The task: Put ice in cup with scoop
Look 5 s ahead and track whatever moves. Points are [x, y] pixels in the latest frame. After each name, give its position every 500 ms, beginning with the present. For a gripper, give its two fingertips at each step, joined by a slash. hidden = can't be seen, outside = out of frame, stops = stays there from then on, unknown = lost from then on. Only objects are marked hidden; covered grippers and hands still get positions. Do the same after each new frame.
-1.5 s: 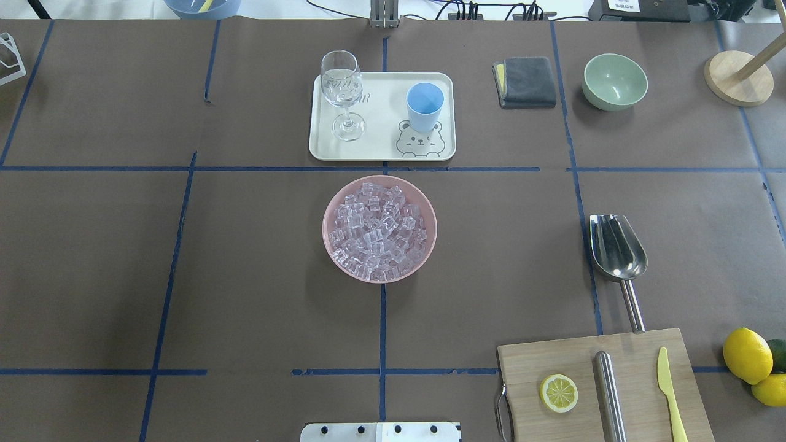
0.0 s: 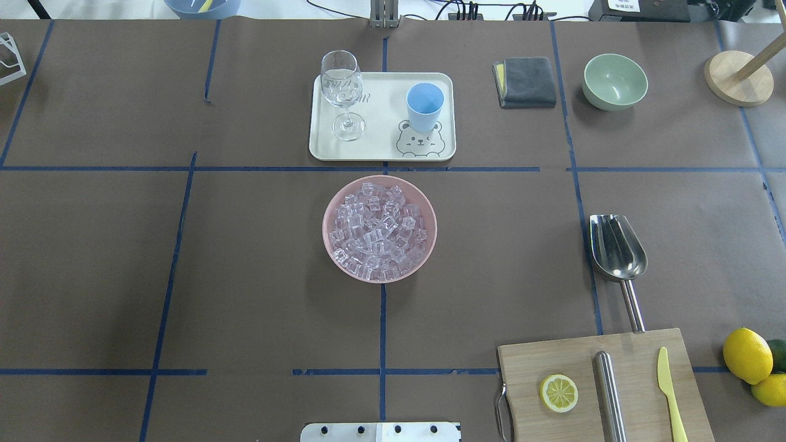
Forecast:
robot's left gripper: outside outside outside outside [19, 121]/[35, 164] [123, 161]/[126, 206] [215, 187]/[213, 231] [288, 216]/[284, 260] [322, 228]/[321, 271] [333, 233]/[333, 277] [333, 233]/[333, 277]
robot's right gripper: outside outside outside outside outside outside outside [771, 191]/outside [733, 196]/[778, 187] [678, 216]/[727, 213] [631, 260]/[681, 262]

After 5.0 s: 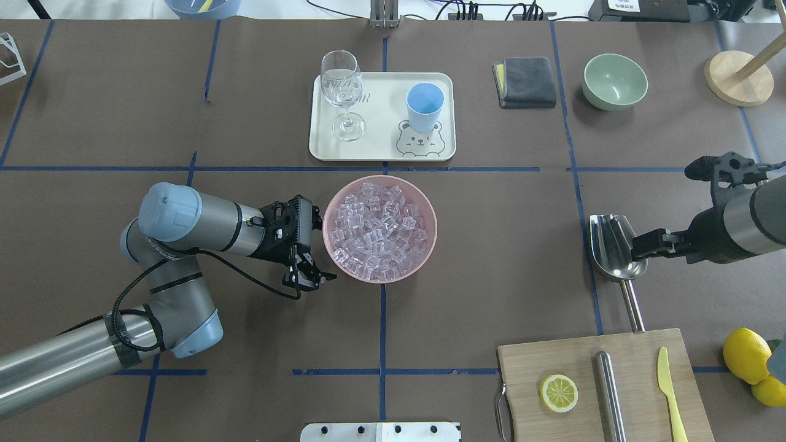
metal ice scoop: [620, 260] [620, 260] [620, 260] [620, 260] [620, 260] [620, 260] [618, 260] [615, 257] [594, 255] [570, 251] [545, 247]
robot's right gripper: [633, 256]/[683, 258] [613, 291]/[660, 292] [603, 301]/[645, 300] [605, 304]/[641, 303] [610, 308]/[645, 306] [614, 312]/[637, 311] [620, 313]/[631, 312] [618, 311]/[629, 310] [612, 309]/[621, 305] [617, 301]/[624, 294] [595, 299]/[602, 290]

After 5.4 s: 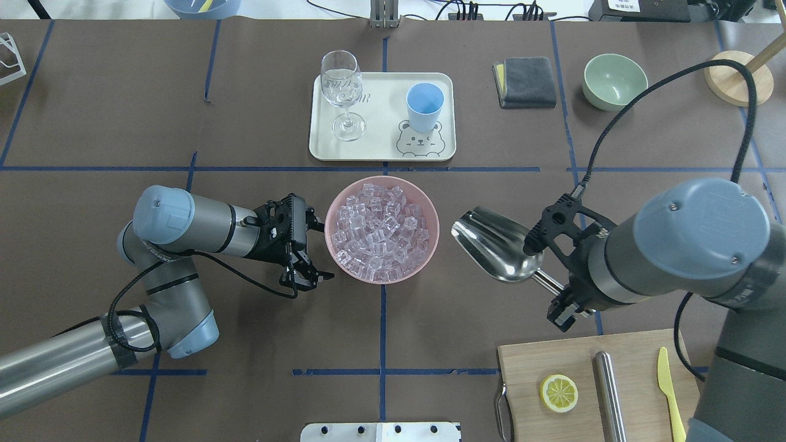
metal ice scoop: [507, 250] [477, 262] [448, 269] [430, 269] [423, 261] [420, 252] [413, 245] [399, 241] [386, 238] stops
robot's right gripper: [558, 304]/[566, 294] [537, 313]/[545, 302] [511, 305]/[519, 293] [487, 296]/[494, 284] [472, 289]/[479, 277] [477, 287]/[483, 275] [476, 282]/[482, 270] [457, 273]/[463, 262] [443, 268]/[449, 257] [435, 265]/[441, 254] [433, 264]/[439, 254]

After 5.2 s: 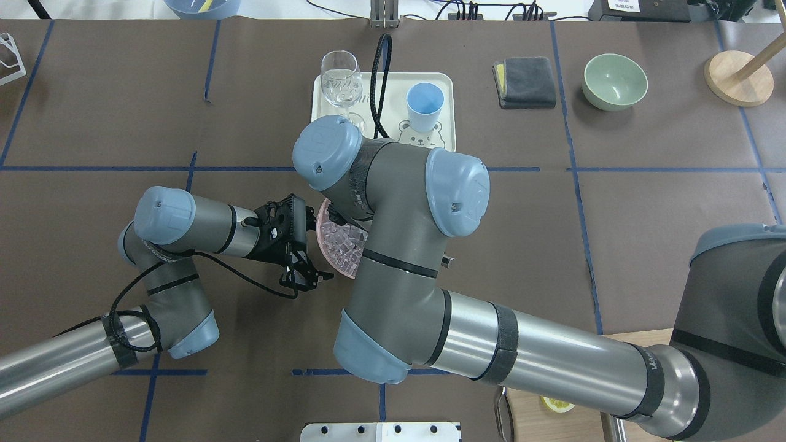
metal ice scoop: [387, 238] [394, 242] [399, 240] [400, 230] [421, 196] [441, 161] [459, 134] [471, 119] [478, 108] [484, 98] [481, 93]
robot's right gripper: [435, 265]/[441, 255] [451, 270]/[456, 260] [451, 270]/[458, 260] [448, 267]/[456, 257] [444, 257]/[453, 248] [471, 212]/[480, 205] [495, 176]/[505, 170] [509, 163]/[518, 156] [517, 150]/[525, 142] [521, 137]/[530, 129] [521, 134]/[530, 126]

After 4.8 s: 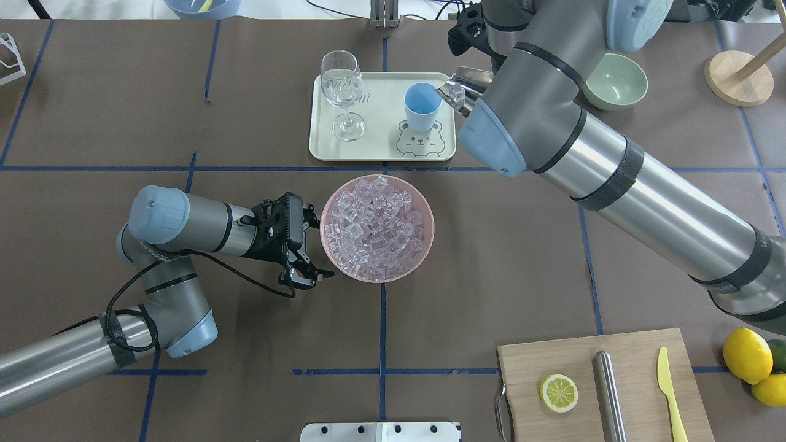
metal ice scoop: [484, 95] [476, 89] [471, 79] [469, 71] [477, 68] [502, 79] [557, 116] [601, 155] [622, 193] [627, 224] [628, 247]
robot's right gripper: [521, 134]/[530, 126] [519, 130]/[527, 122] [520, 118]/[528, 109] [521, 108]/[528, 99] [519, 105]/[527, 97] [519, 107]/[531, 102] [564, 155]/[578, 154] [604, 210]/[618, 211] [623, 252]/[636, 253] [631, 289]/[642, 290] [624, 302]/[635, 303]

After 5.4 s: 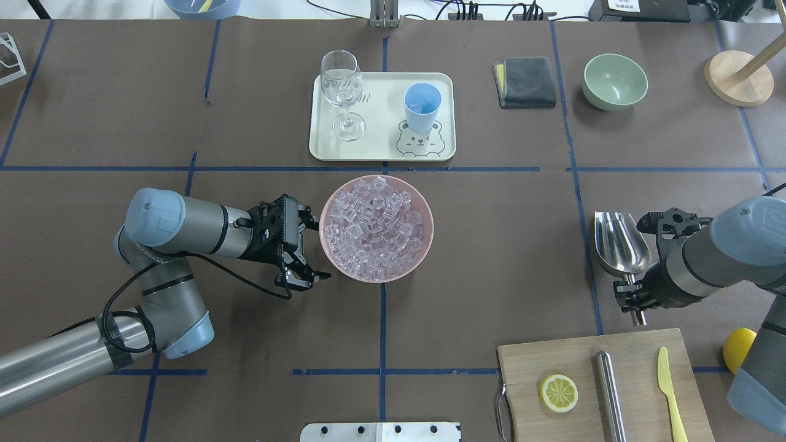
robot's left gripper: [327, 232]/[328, 276] [327, 233]/[327, 276] [324, 234]/[325, 277] [323, 231]/[324, 275] [306, 203]/[310, 246] [252, 166]/[260, 207] [159, 126]/[173, 160] [14, 82]/[44, 105] outside outside outside
robot's right gripper: [622, 307]/[633, 308] [620, 309]/[631, 310] [611, 306]/[640, 307] [599, 279]/[647, 280] [654, 223]/[702, 217] outside outside outside outside stops

